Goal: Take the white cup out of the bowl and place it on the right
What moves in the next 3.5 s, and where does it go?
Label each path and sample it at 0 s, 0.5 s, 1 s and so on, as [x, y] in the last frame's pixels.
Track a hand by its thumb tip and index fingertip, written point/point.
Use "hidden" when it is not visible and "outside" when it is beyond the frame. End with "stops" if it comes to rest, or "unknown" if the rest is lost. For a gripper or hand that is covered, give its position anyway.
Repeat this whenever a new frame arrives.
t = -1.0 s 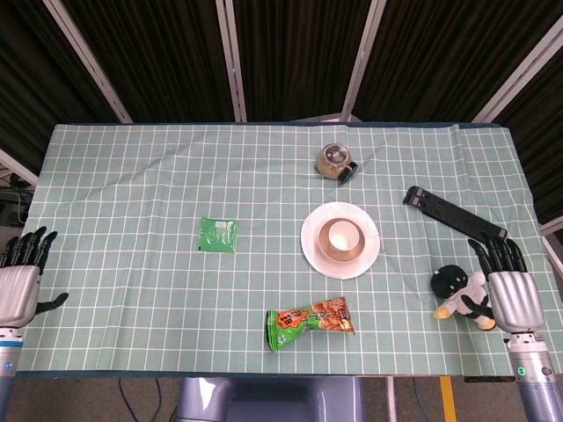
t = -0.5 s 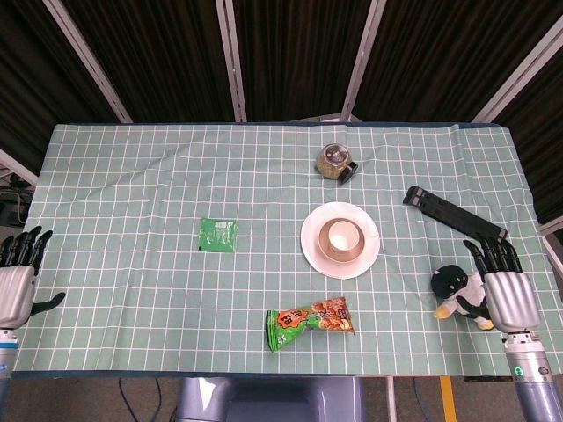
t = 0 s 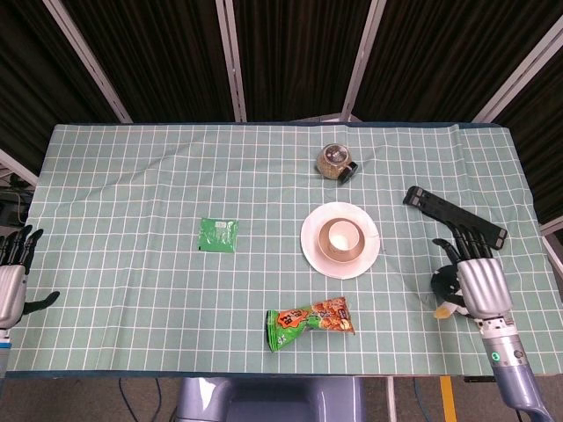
white paper cup: [343, 237] [343, 237] [343, 237] [339, 235] [378, 218] [421, 236] [422, 243] [422, 241]
left robot hand: [59, 293]/[42, 230] [54, 291]/[33, 228] stops
right robot hand: [442, 296]/[434, 240] [355, 269]/[352, 247] [346, 256]/[345, 242] [341, 250]/[341, 244] [383, 234]/[384, 229] [421, 248]/[422, 243] [422, 259]/[424, 245] [428, 266]/[428, 215]

